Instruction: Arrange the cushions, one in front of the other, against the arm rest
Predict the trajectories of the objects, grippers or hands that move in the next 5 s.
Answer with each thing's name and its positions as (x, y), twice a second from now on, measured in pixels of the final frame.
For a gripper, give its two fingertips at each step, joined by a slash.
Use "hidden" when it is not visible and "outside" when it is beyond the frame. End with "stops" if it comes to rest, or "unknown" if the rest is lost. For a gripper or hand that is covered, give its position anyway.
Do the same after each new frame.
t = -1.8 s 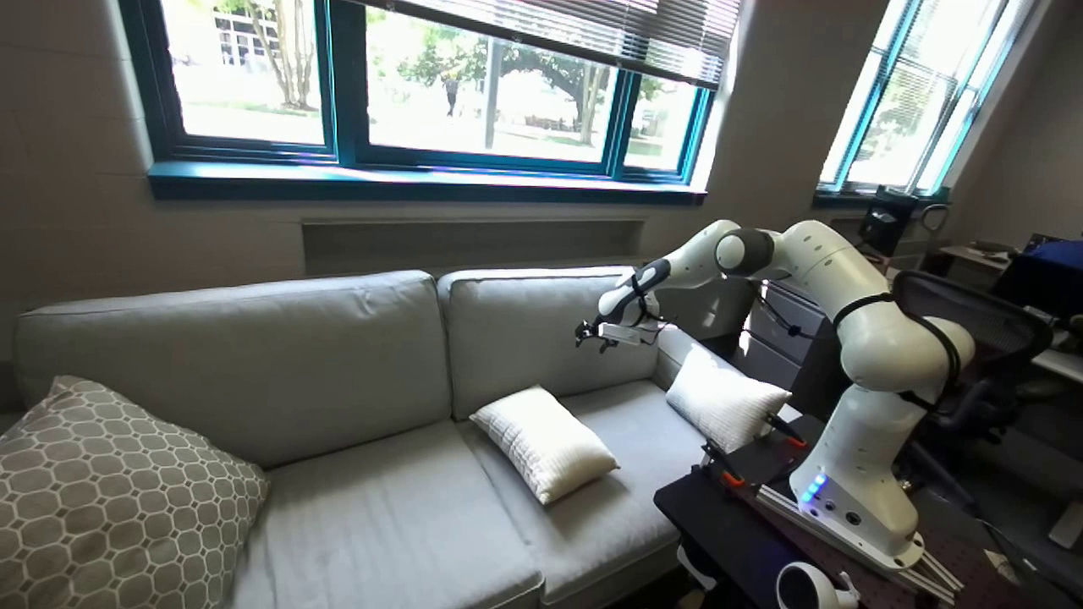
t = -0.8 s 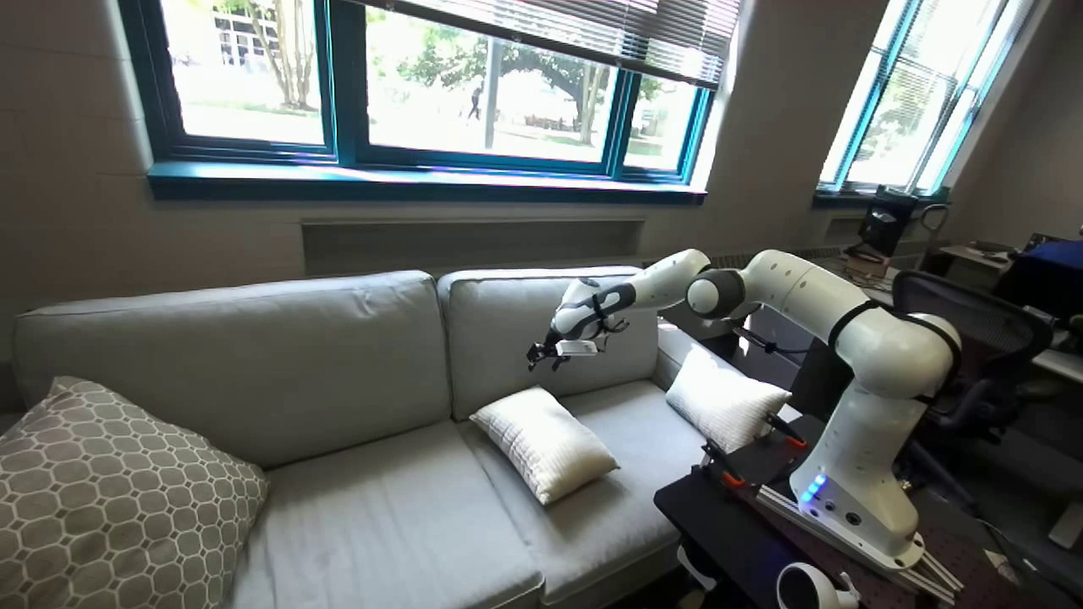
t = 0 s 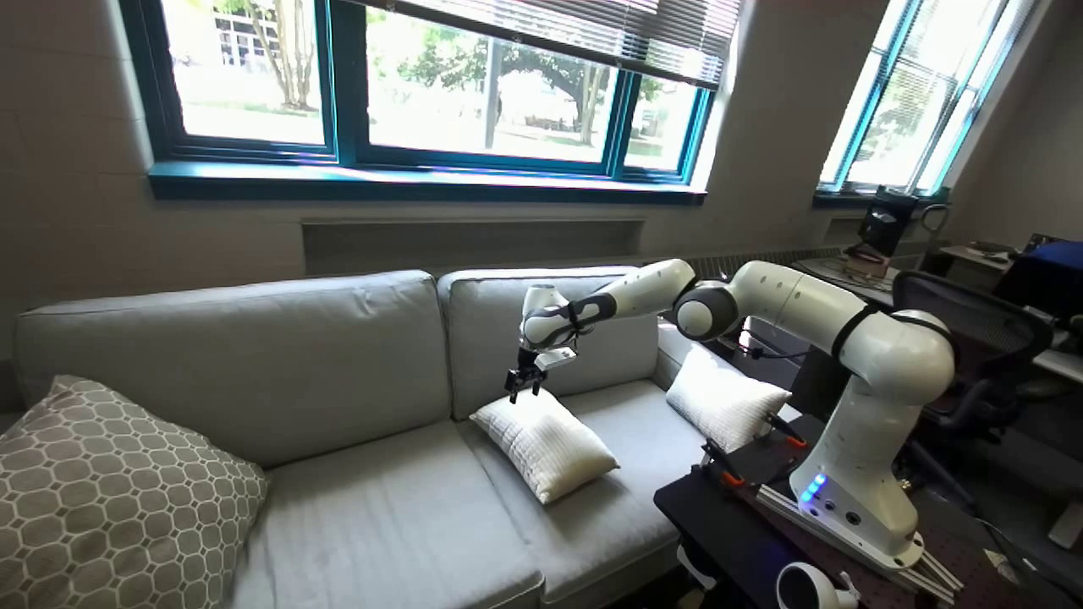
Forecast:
white textured cushion: (543, 442) (543, 442) (543, 443) (543, 445) (544, 447) (546, 444) (549, 441) (551, 440) (553, 436) (552, 427) (546, 416)
gripper: (535, 392)/(515, 400) (548, 398)/(523, 401) (549, 398)/(525, 401) (553, 415)/(528, 419) (557, 433)/(532, 440) (568, 430)/(541, 437) (573, 431)/(546, 438) (570, 437)/(555, 440) (565, 434)/(562, 434) (565, 419)/(561, 418) (542, 397)/(539, 396)

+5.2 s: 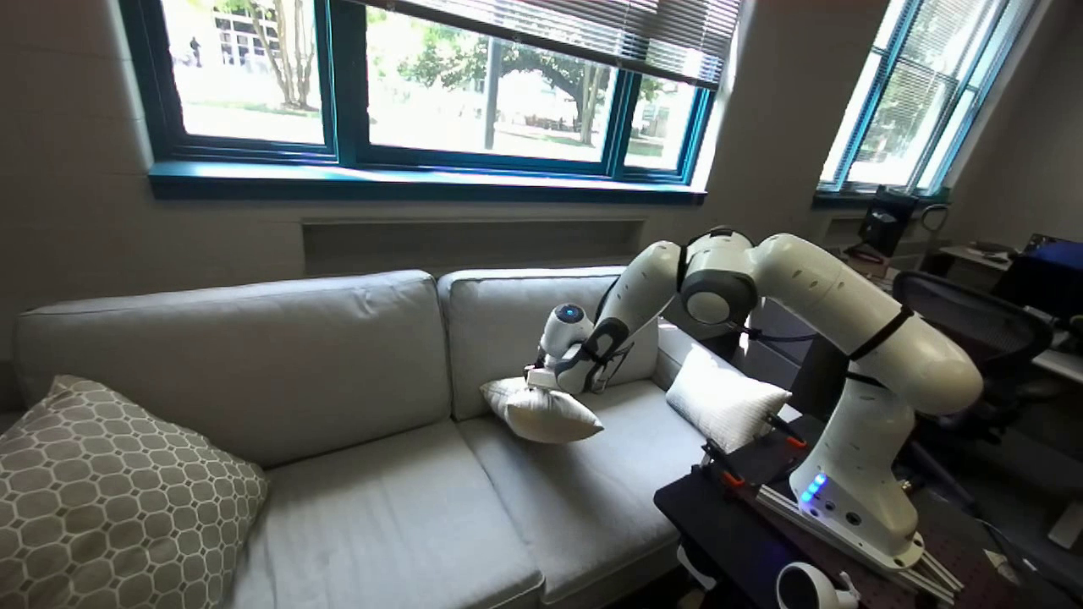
white textured cushion: (543, 411) (575, 396) (620, 405) (645, 415) (617, 385) (589, 345) (573, 327) (593, 342) (589, 351) (605, 390) (630, 423)
gripper: (541, 386)/(538, 385) (573, 371)/(569, 369) (639, 388)/(636, 385) (662, 399)/(659, 396) (630, 365)/(627, 361) (605, 323)/(603, 320) (580, 302)/(577, 299) (597, 320)/(594, 319) (598, 328)/(595, 327) (608, 367)/(605, 365) (651, 414)/(648, 412)

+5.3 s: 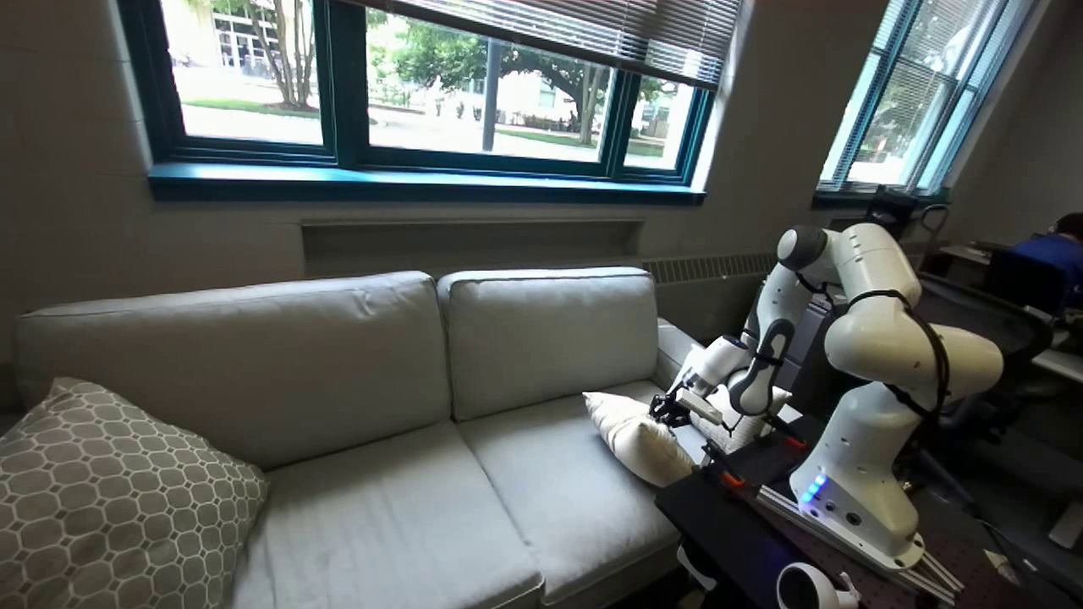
white textured cushion: (643, 438) (654, 432) (664, 425) (676, 421) (685, 420) (686, 420) (684, 420) (682, 420) (667, 425) (630, 456) (635, 450)
gripper: (656, 430)/(654, 428) (664, 447)/(661, 445) (686, 435)/(683, 434) (707, 432)/(704, 431) (737, 438)/(725, 434) (740, 437)/(729, 434) (728, 432)/(720, 427) (730, 431)/(728, 422) (740, 434)/(745, 423) (752, 440)/(761, 428) (732, 432)/(732, 416)

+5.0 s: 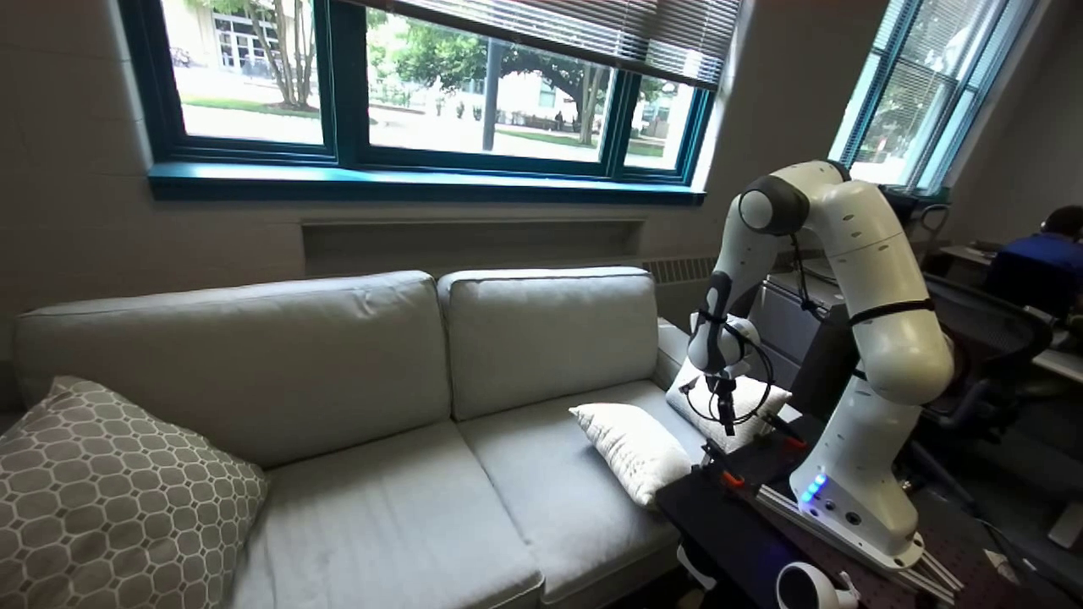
white textured cushion: (635, 450) (630, 457) (630, 457) (630, 457) (630, 457) (630, 457) (637, 454) (657, 437) (691, 425) (709, 425) (700, 422)
gripper: (732, 432)/(732, 416) (705, 435)/(709, 419) (643, 408)/(659, 394) (600, 414)/(618, 403) (597, 411)/(617, 402) (576, 416)/(600, 415) (603, 448)/(626, 442) (637, 412)/(648, 408) (697, 390)/(699, 389) (747, 404)/(748, 403) (720, 391)/(722, 391)

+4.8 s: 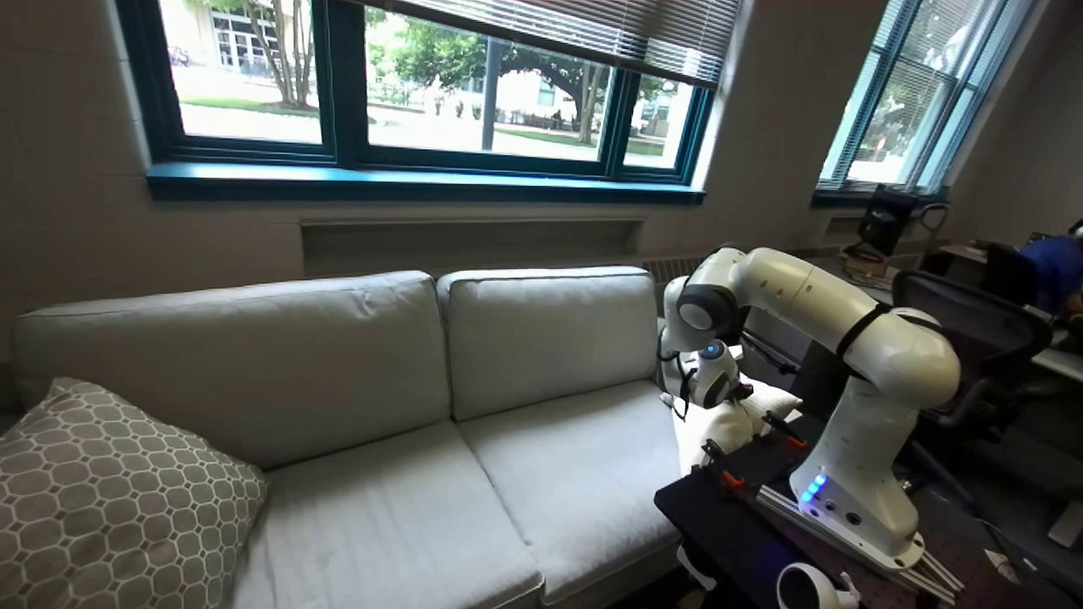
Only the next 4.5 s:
white textured cushion: (709, 425) (687, 418) (665, 413) (671, 413) (697, 409) (698, 408) (689, 406) stops
gripper: (735, 400)/(737, 399) (691, 376)/(693, 375) (651, 360)/(653, 360) (668, 364)/(669, 363) (715, 377)/(722, 375) (728, 378)/(749, 374) (734, 367)/(759, 363) (726, 345)/(751, 343) (698, 312)/(721, 312) (685, 322)/(706, 322)

